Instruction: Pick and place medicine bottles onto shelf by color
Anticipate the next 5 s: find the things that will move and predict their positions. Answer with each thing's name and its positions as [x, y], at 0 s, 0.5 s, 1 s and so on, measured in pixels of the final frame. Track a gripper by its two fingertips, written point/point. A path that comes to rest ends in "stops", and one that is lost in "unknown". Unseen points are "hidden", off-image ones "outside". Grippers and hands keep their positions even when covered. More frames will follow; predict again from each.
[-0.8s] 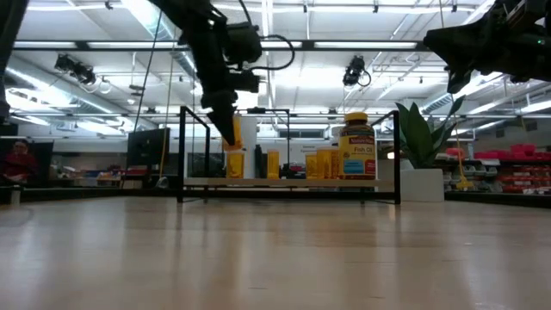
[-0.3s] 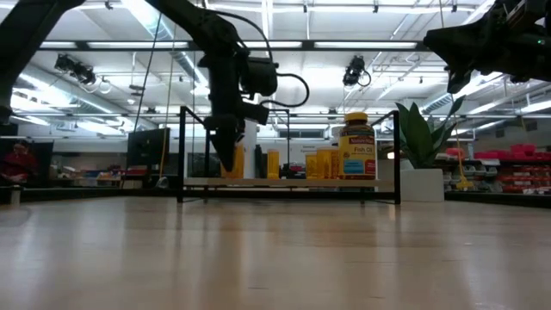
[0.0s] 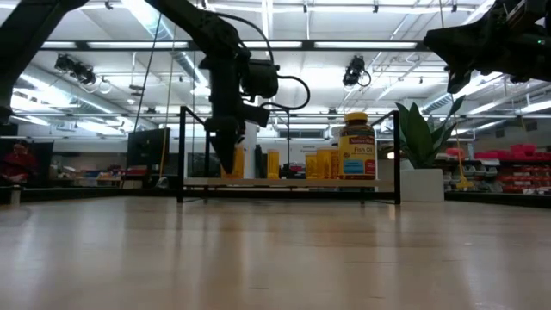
robot's left gripper: [229, 168]/[227, 170] [228, 163]/[225, 167] [249, 116]/[248, 118] [231, 64]/[234, 58] [210, 19]/[205, 2] [172, 46]/[166, 33] [145, 64]/[139, 55] [139, 73]/[134, 67] [140, 68]/[135, 61] stops
robot's right gripper: [425, 38]/[422, 43] [425, 37]/[422, 43] [425, 37]/[422, 43] [425, 37]/[422, 43] [425, 37]/[422, 43] [425, 37]/[422, 43] [425, 37]/[422, 43] [425, 37]/[422, 43] [425, 37]/[422, 43] [425, 40]/[422, 45] [424, 97]/[422, 101]

